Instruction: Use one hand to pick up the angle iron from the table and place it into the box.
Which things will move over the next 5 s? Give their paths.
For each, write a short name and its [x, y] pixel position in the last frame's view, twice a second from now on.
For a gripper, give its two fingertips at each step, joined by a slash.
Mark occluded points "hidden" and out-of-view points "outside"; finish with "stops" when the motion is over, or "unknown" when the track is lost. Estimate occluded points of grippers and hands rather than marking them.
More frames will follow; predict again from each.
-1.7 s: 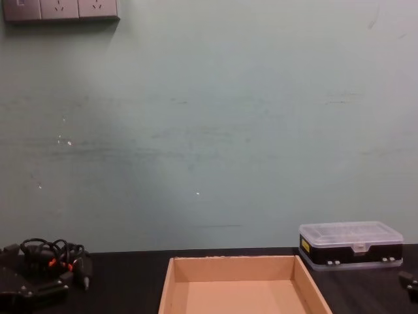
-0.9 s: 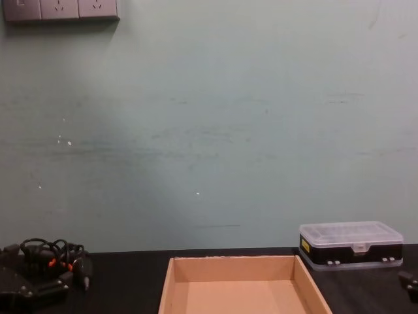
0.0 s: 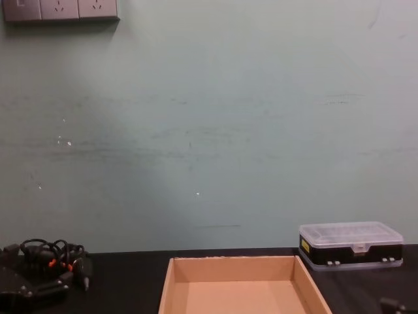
silver angle iron bracket: hidden hidden hidden hidden hidden hidden hidden hidden [296, 295] [286, 295] [276, 296]
right gripper: [396, 313]/[382, 304] outside outside outside outside outside outside outside [299, 282]/[307, 275] [289, 282]/[296, 276] [278, 282]/[285, 276]

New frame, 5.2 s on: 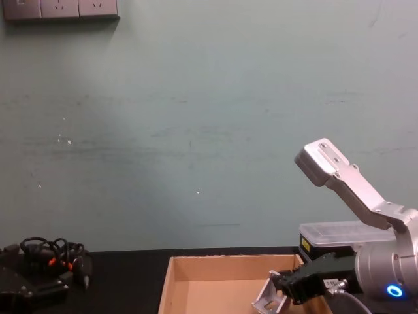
right gripper: [274, 282]/[281, 276] [268, 285]/[283, 273] [269, 288]/[292, 270] [276, 292]/[305, 267] [282, 296]/[318, 265] outside outside outside outside outside outside

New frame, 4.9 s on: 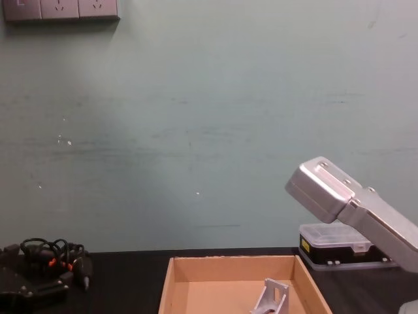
silver angle iron bracket: hidden hidden hidden [236, 313] [238, 299] [235, 296] [232, 304] [233, 307] stops
right gripper: outside outside outside [244, 303]/[251, 295] [243, 284]/[250, 278] [239, 278]/[246, 273] [234, 287]/[240, 281] [227, 291]/[242, 280] [218, 297]/[250, 275] [225, 305]/[267, 278] [243, 313]/[289, 285]

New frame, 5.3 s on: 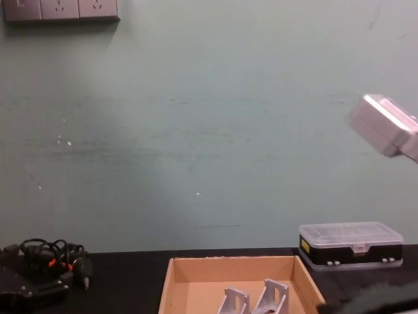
right gripper: [320, 313]/[366, 298] outside outside outside outside outside outside outside outside [256, 281]/[276, 265] [251, 282]/[272, 268]

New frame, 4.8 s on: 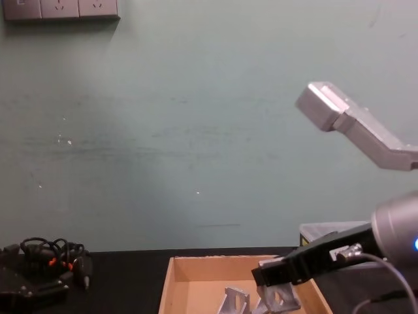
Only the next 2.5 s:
silver angle iron bracket: [278, 288] [269, 299] [264, 305] [264, 307] [263, 312] [263, 312]
right gripper: [254, 277]/[274, 263] [247, 290]/[268, 275] [244, 297]/[264, 281] [242, 299]/[265, 281] [237, 302]/[271, 277] [234, 304]/[274, 275]

